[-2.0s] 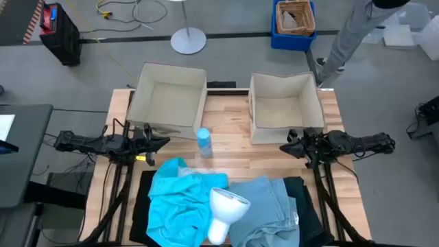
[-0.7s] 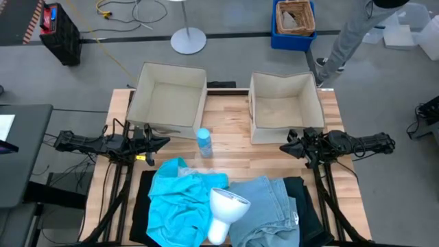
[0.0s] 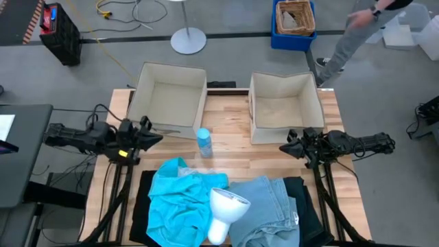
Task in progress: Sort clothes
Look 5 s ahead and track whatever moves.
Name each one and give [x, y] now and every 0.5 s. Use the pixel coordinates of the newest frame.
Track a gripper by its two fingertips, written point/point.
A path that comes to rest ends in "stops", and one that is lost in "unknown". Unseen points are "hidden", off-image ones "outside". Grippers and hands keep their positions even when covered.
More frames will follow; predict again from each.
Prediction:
turquoise garment: [183, 202] [183, 202] [183, 202] [183, 202] [183, 202] [183, 202] [183, 202] [184, 205] [179, 192] [183, 161] [210, 127]
robot's left gripper: [164, 138]/[164, 138] [189, 139]/[189, 139] [190, 134]/[190, 134] [179, 179]/[179, 179] [171, 188]/[171, 192] [174, 179]/[177, 189] [175, 183]/[178, 193] [177, 197]/[177, 197] [176, 182]/[176, 183] [163, 132]/[163, 132] [185, 70]/[185, 71]
robot's right gripper: [280, 149]/[279, 148] [289, 136]/[288, 135] [346, 110]/[344, 108] [324, 100]/[322, 98] [305, 98]/[302, 95] [287, 113]/[278, 100] [284, 116]/[273, 100] [288, 114]/[277, 98] [288, 114]/[277, 99] [301, 118]/[288, 102] [342, 109]/[324, 93]

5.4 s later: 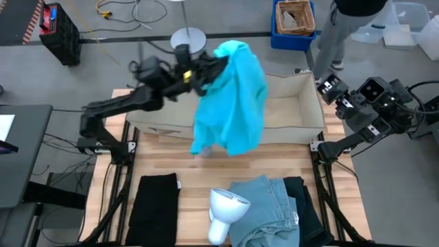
turquoise garment: [231, 99] [252, 84] [255, 68] [254, 89] [258, 101] [257, 108] stops
robot's left gripper: [231, 56]/[231, 56] [259, 33]/[258, 33] [257, 26]/[256, 27] [272, 49]/[272, 50] [282, 81]/[283, 81] [278, 100]/[279, 100] [279, 102]/[280, 103] [280, 95]/[286, 102] [258, 96]/[265, 104] [242, 102]/[251, 109] [241, 110]/[250, 116]
robot's right gripper: [347, 109]/[329, 93] [341, 113]/[323, 96] [339, 114]/[321, 97] [336, 115]/[319, 99] [334, 116]/[317, 100] [333, 117]/[316, 100] [330, 119]/[314, 102] [330, 119]/[314, 102] [330, 118]/[314, 102] [330, 119]/[314, 102] [325, 121]/[310, 104]

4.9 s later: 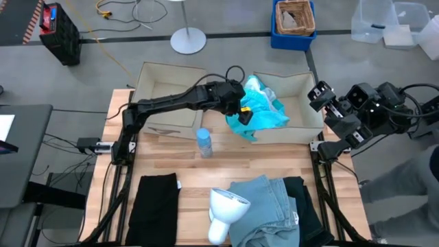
turquoise garment: [256, 110] [256, 110] [257, 110] [261, 111] [266, 112] [269, 113] stops
robot's left gripper: [242, 109]/[250, 115] [244, 114]/[251, 118] [253, 117]/[253, 117] [274, 97]/[274, 97] [286, 99]/[286, 99] [282, 102]/[284, 104] [276, 97]/[280, 106] [261, 106]/[267, 114] [246, 109]/[254, 117] [259, 121]/[266, 127] [270, 117]/[270, 118]

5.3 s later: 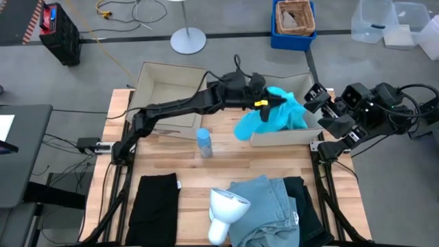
turquoise garment: [272, 115] [272, 116] [272, 117] [273, 116] [275, 116] [277, 115] stops
robot's left gripper: [286, 100]/[286, 100] [279, 101]/[283, 107] [262, 109]/[267, 117] [253, 120]/[259, 129] [255, 128]/[258, 133] [259, 130]/[259, 130] [280, 105]/[280, 105] [273, 114]/[278, 118] [269, 105]/[274, 112] [231, 100]/[234, 109] [207, 103]/[212, 112]
robot's right gripper: [320, 121]/[305, 106] [318, 122]/[304, 106] [318, 122]/[303, 106] [316, 123]/[302, 108] [315, 123]/[301, 108] [315, 123]/[301, 108] [315, 123]/[301, 108] [315, 123]/[301, 108] [309, 126]/[296, 112] [275, 144]/[270, 134] [270, 183]/[263, 169]

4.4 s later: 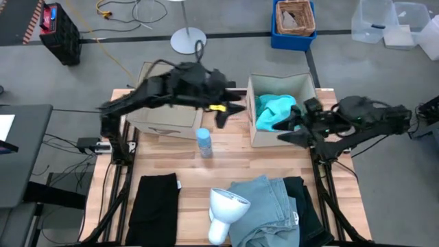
light blue jeans: [264, 213] [264, 213] [264, 213] [264, 213] [264, 213] [264, 213] [265, 210] [267, 206] stops
robot's left gripper: [242, 99]/[245, 108] [208, 101]/[212, 111] [208, 111]/[212, 120] [208, 115]/[212, 125] [208, 118]/[212, 129] [210, 116]/[214, 127] stops
robot's right gripper: [278, 138]/[272, 128] [269, 171]/[263, 159] [273, 195]/[272, 182] [265, 194]/[268, 182] [263, 194]/[269, 179] [263, 198]/[267, 184] [264, 195]/[265, 191] [267, 185]/[267, 184] [275, 172]/[275, 171] [277, 186]/[278, 179] [279, 199]/[282, 184]

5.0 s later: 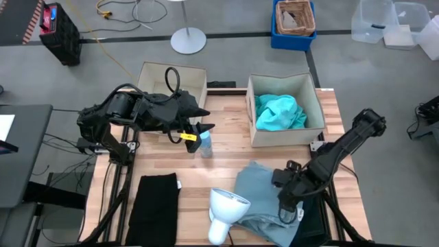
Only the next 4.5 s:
light blue jeans: [268, 204] [267, 206] [266, 207] [267, 205] [268, 203] [268, 194] [265, 192] [261, 193] stops
robot's right gripper: [279, 199]/[282, 184] [277, 212]/[280, 197] [274, 215]/[277, 201] [272, 207]/[273, 205] [272, 194]/[273, 191] [277, 175]/[278, 173] [277, 178]/[278, 176] [282, 211]/[281, 199] [291, 216]/[288, 203] [295, 219]/[292, 206]

